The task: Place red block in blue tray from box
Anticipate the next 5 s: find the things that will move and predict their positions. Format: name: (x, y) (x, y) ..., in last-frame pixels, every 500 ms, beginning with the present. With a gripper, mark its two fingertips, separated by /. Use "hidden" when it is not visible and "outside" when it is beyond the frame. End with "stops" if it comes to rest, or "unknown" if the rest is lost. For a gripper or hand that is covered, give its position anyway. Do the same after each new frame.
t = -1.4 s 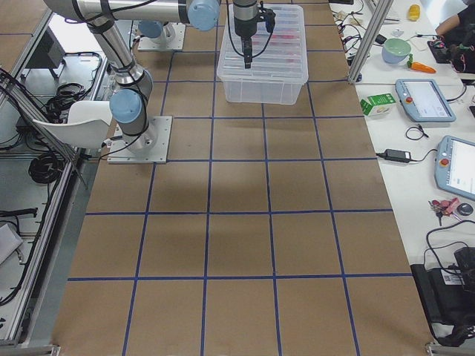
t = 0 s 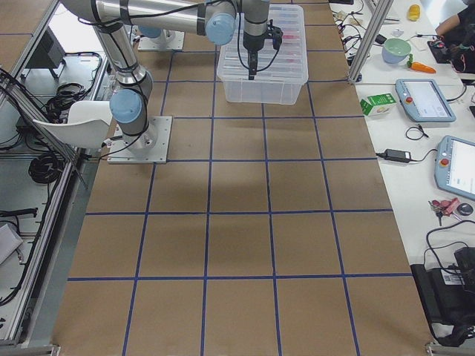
clear plastic box lid: (263, 41) (263, 41) (263, 41) (264, 42) (264, 46) (265, 50) (266, 54) (265, 59) (265, 64) (265, 69) (265, 70)
robot's right gripper: (250, 63)/(251, 79) (260, 68)/(261, 84) (262, 76)/(264, 90) (262, 81)/(264, 95) (263, 83)/(266, 97) (264, 88)/(267, 102) (266, 94)/(269, 109) (266, 99)/(271, 114) (266, 103)/(272, 118) (266, 111)/(272, 126) (267, 109)/(273, 125)

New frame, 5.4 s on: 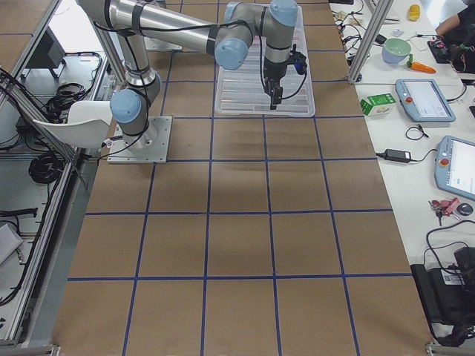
robot's left gripper: outside outside (259, 1)/(260, 11) (259, 11)/(262, 20) (255, 18)/(258, 27) (253, 23)/(256, 32) (252, 28)/(255, 37) (251, 32)/(254, 41) (250, 34)/(253, 44) (251, 39)/(253, 45) (253, 38)/(254, 42)
robot's right gripper: (268, 93)/(273, 109) (262, 78)/(266, 95) (260, 74)/(263, 91) (259, 65)/(262, 81) (258, 64)/(260, 80) (259, 69)/(261, 85) (257, 73)/(259, 89) stops

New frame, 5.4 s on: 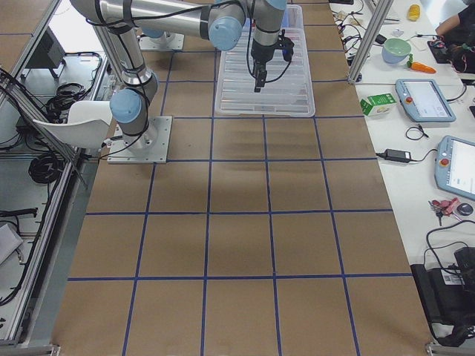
clear plastic box lid: (265, 70) (265, 70) (265, 70) (265, 70) (265, 70) (265, 69) (266, 69) (266, 64) (265, 56) (265, 49) (264, 44)
robot's left gripper: (254, 27)/(255, 31) (257, 5)/(258, 8) outside outside (263, 8)/(263, 11) (262, 15)/(261, 18) (262, 8)/(261, 14) outside outside outside outside
robot's right gripper: (255, 75)/(257, 91) (255, 75)/(257, 92) (263, 86)/(265, 102) (267, 105)/(268, 123) (262, 112)/(264, 130) (259, 118)/(260, 135) (258, 119)/(259, 136) (261, 112)/(263, 128) (263, 104)/(265, 119) (262, 93)/(263, 108) (260, 86)/(261, 100)

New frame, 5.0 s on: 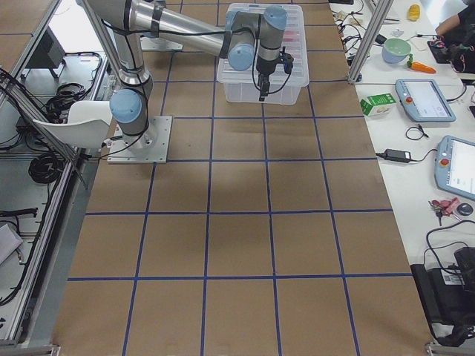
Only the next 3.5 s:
robot's right gripper: (260, 86)/(261, 100) (259, 82)/(260, 96) (262, 76)/(263, 90) (258, 55)/(258, 70) (254, 47)/(254, 62) stops

